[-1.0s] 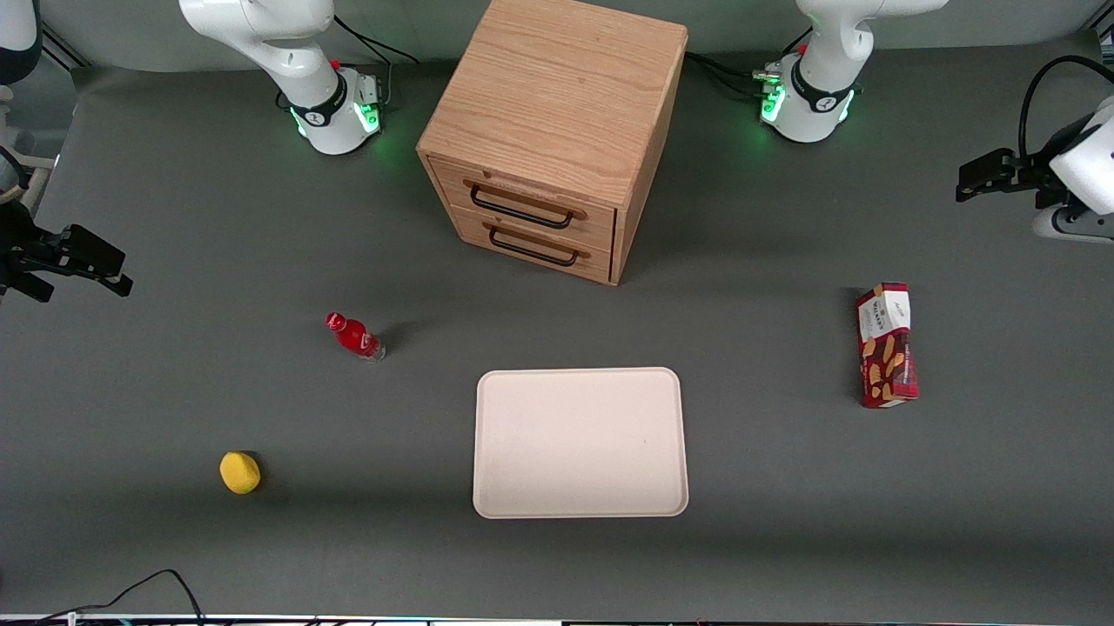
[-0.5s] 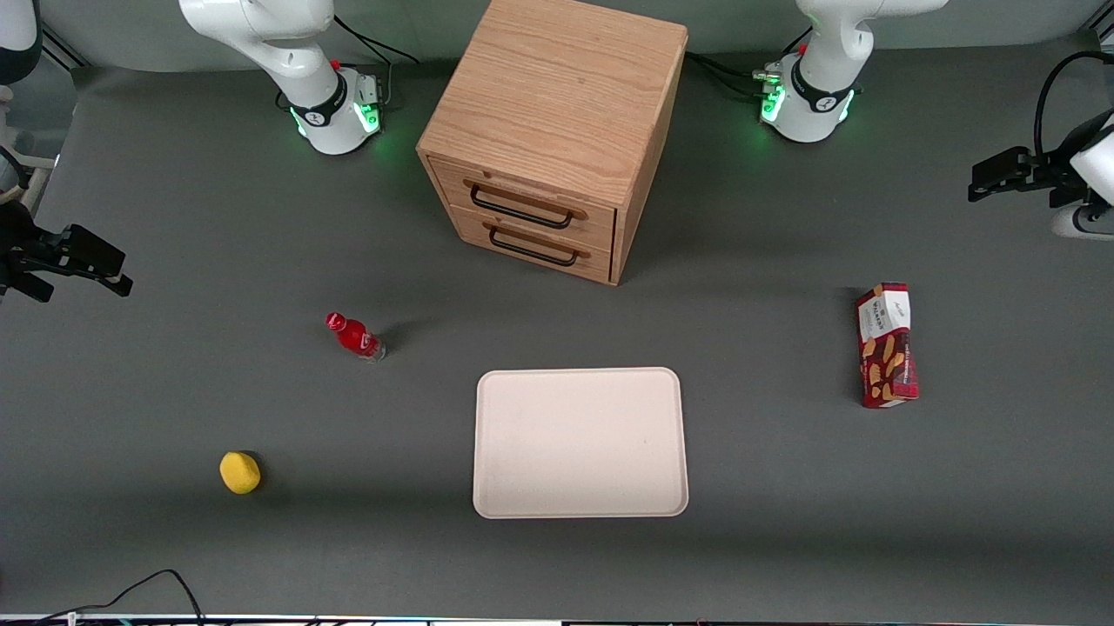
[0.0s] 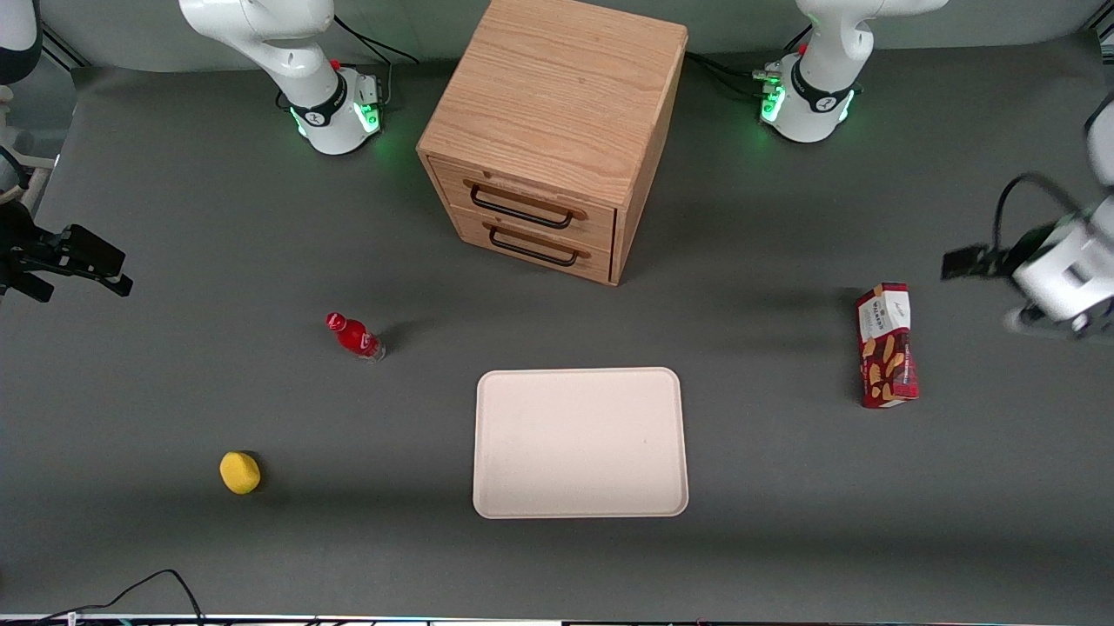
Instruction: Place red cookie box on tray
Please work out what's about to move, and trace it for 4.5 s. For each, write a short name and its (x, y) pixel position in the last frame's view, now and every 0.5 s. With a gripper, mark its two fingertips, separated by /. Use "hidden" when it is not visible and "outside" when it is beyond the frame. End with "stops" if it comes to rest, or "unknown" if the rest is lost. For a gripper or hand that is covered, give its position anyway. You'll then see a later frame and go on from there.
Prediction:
red cookie box: (886, 346) (886, 346) (891, 346) (918, 342) (869, 354) (735, 384) (675, 437) stops
gripper: (944, 275)/(1010, 282) (881, 337)/(933, 349) (883, 342)/(902, 346) (912, 343)/(920, 345) (885, 328)/(895, 328) (725, 384)/(734, 383) (666, 437)/(673, 436) (665, 434)/(698, 432) (765, 357)/(828, 347) (970, 216)/(1047, 220)

